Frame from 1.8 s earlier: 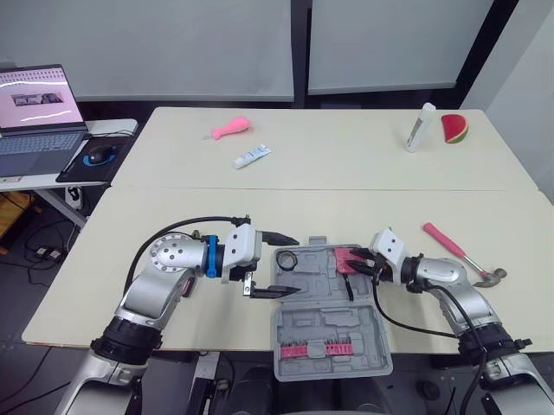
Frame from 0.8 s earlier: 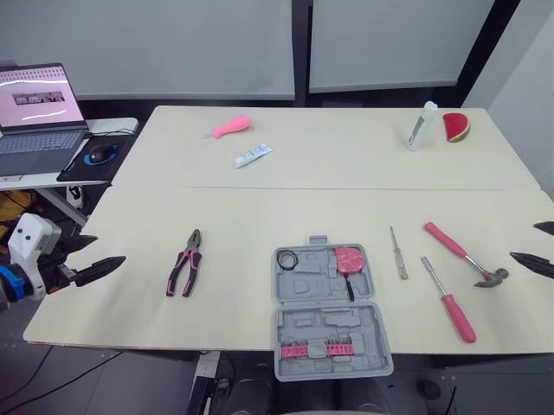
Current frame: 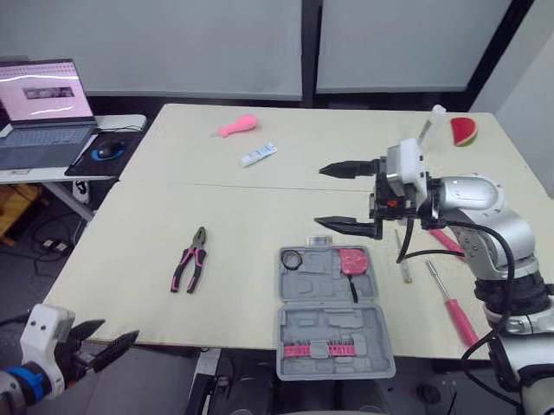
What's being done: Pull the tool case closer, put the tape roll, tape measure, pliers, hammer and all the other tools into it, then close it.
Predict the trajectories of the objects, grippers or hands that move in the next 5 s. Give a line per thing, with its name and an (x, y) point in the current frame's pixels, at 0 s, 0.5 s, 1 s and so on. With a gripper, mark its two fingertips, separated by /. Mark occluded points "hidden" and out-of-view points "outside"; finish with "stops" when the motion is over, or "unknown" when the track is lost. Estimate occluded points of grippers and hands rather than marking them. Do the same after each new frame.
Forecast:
pink and black pliers: (191, 260) (189, 262) (187, 263) (186, 263) (185, 261) (224, 263) (274, 265) (296, 267) (300, 270) (299, 268) (315, 277)
left gripper: (106, 321)/(139, 331) (136, 295)/(166, 304) (166, 270)/(193, 277) (184, 254)/(206, 260) (184, 252)/(199, 257) (225, 253)/(235, 263) (276, 254)/(283, 272) (298, 257)/(303, 276) (300, 261)/(305, 279) (298, 249)/(301, 285) (263, 260)/(265, 304)
right gripper: (319, 171)/(313, 220) (321, 174)/(313, 220) (323, 176)/(313, 221) (327, 180)/(316, 223) (331, 186)/(321, 228) (325, 209)/(319, 251) (316, 235)/(315, 278) (311, 251)/(311, 284) (309, 259)/(308, 277) (316, 260)/(315, 274) (334, 270)/(333, 281)

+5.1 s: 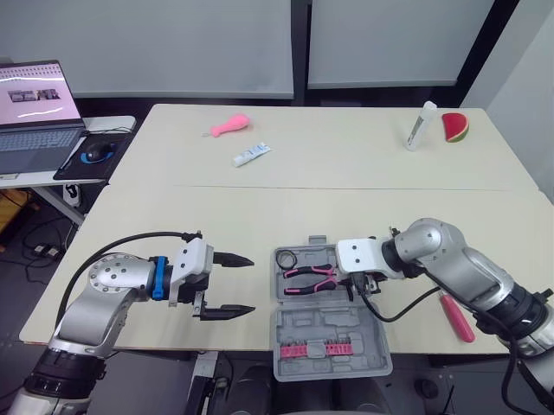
left gripper: (255, 264)/(256, 309) (259, 258)/(262, 303) (263, 254)/(266, 299) (263, 254)/(267, 300) (263, 259)/(265, 304) (265, 258)/(266, 304) (264, 261)/(264, 306) (237, 255)/(241, 296) (193, 242)/(205, 278) (168, 238)/(184, 269) (213, 273)/(220, 297)
right gripper: (338, 273)/(338, 283) (335, 275)/(334, 284) (332, 277)/(331, 287) (332, 281)/(331, 290) (319, 249)/(319, 276) (311, 265)/(313, 274) (312, 271)/(313, 276) (373, 264)/(368, 275) (473, 248)/(457, 270) (537, 240)/(517, 270) (460, 265)/(455, 285)

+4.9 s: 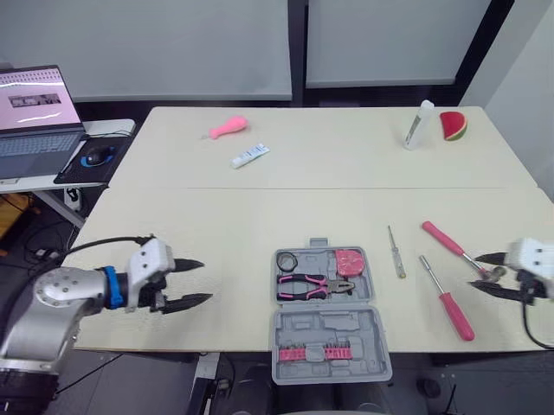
pink and black pliers: (312, 287) (315, 287) (315, 287) (319, 286) (320, 274) (322, 261) (321, 254) (320, 251) stops
grey tool case: (328, 315) (330, 315) (330, 315) (332, 313) (333, 300) (333, 285) (332, 277) (331, 274) stops
pink tape measure: (349, 262) (351, 263) (351, 263) (356, 263) (356, 253) (356, 241) (355, 235) (354, 233) stops
black tape roll: (287, 261) (289, 261) (289, 261) (293, 259) (295, 249) (296, 237) (297, 231) (296, 229) stops
left gripper: (204, 265)/(213, 295) (247, 305)/(248, 308) (275, 303)/(276, 306) (284, 300)/(285, 303) (287, 288)/(288, 291) (289, 274)/(290, 276) (287, 267)/(287, 269) (281, 266)/(282, 268) (275, 265)/(276, 268) (217, 243)/(222, 254) (158, 228)/(175, 250)
right gripper: (474, 259)/(468, 283) (404, 289)/(404, 296) (381, 300)/(381, 303) (374, 301)/(374, 304) (372, 290)/(372, 292) (370, 276)/(370, 277) (373, 267)/(373, 269) (379, 263)/(379, 265) (385, 259)/(385, 261) (447, 250)/(444, 257) (527, 244)/(513, 262)

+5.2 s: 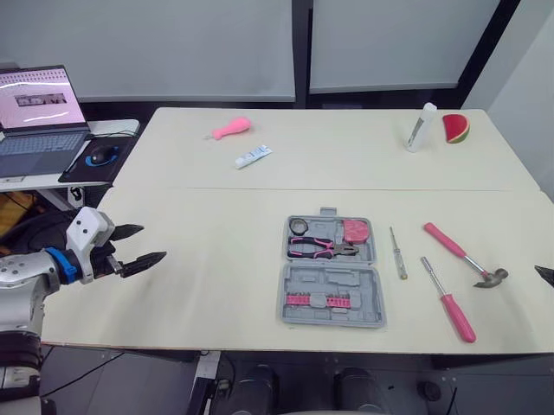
left gripper: (144, 227)/(167, 253) (198, 220)/(213, 252) (252, 212)/(259, 251) (306, 205)/(305, 250) (305, 210)/(304, 255) (304, 215)/(304, 260) (304, 220)/(304, 266) (305, 227)/(304, 273) stops
right gripper: (552, 244)/(534, 266) (537, 241)/(511, 263) (521, 237)/(488, 260) (504, 234)/(465, 257) (465, 239)/(436, 257) (427, 244)/(406, 257) (405, 248)/(391, 257) (408, 249)/(395, 256) (408, 250)/(393, 257) (402, 252)/(389, 259) (400, 257)/(393, 261)

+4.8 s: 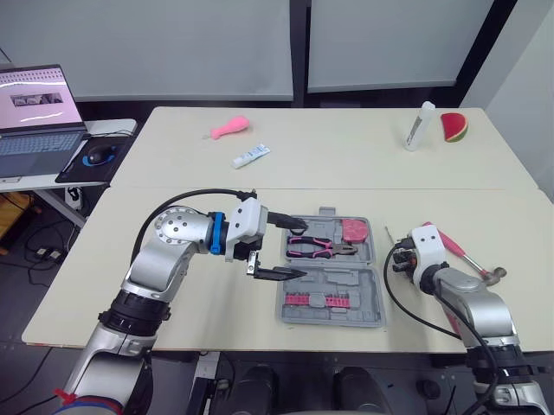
clear tester screwdriver: (397, 252) (396, 260) (403, 290) (400, 294) (401, 294) (401, 294) (401, 294) (403, 287) (406, 275) (406, 277) (405, 282)
left gripper: (309, 227)/(307, 273) (306, 233)/(305, 279) (312, 245)/(309, 294) (314, 246)/(310, 296) (314, 253)/(311, 303) stops
right gripper: (400, 254)/(393, 259) (401, 261)/(393, 265) (408, 291)/(399, 296) (423, 276)/(398, 286) (417, 268)/(392, 286) (411, 267)/(390, 288) (407, 279)/(395, 292) (405, 280)/(399, 286) (406, 270)/(400, 275) (405, 271)/(399, 275) (405, 274)/(397, 278)

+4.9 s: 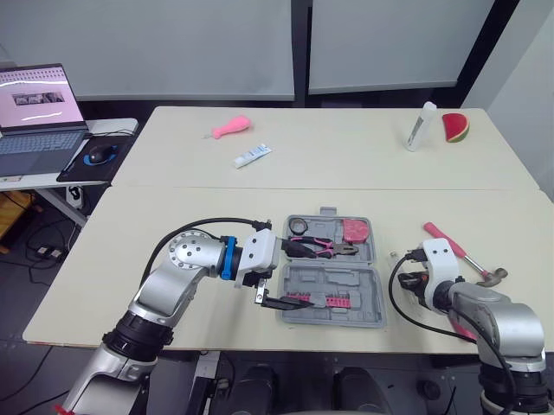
clear tester screwdriver: (405, 282) (404, 281) (403, 281) (403, 280) (403, 280) (403, 280) (364, 273) (337, 269) (329, 270) (321, 271) (319, 270)
left gripper: (317, 255)/(314, 304) (317, 250)/(314, 300) (317, 246)/(314, 295) (315, 245)/(311, 294) (316, 245)/(312, 294) (316, 245)/(313, 294) (282, 249)/(282, 296) (262, 252)/(263, 297) stops
right gripper: (403, 274)/(397, 278) (409, 273)/(393, 279) (415, 271)/(389, 281) (415, 280)/(389, 290) (409, 280)/(396, 285) (407, 282)/(401, 286) (366, 272)/(362, 278) (338, 266)/(337, 273) (331, 266)/(330, 274) (325, 267)/(324, 274) (323, 266)/(322, 275)

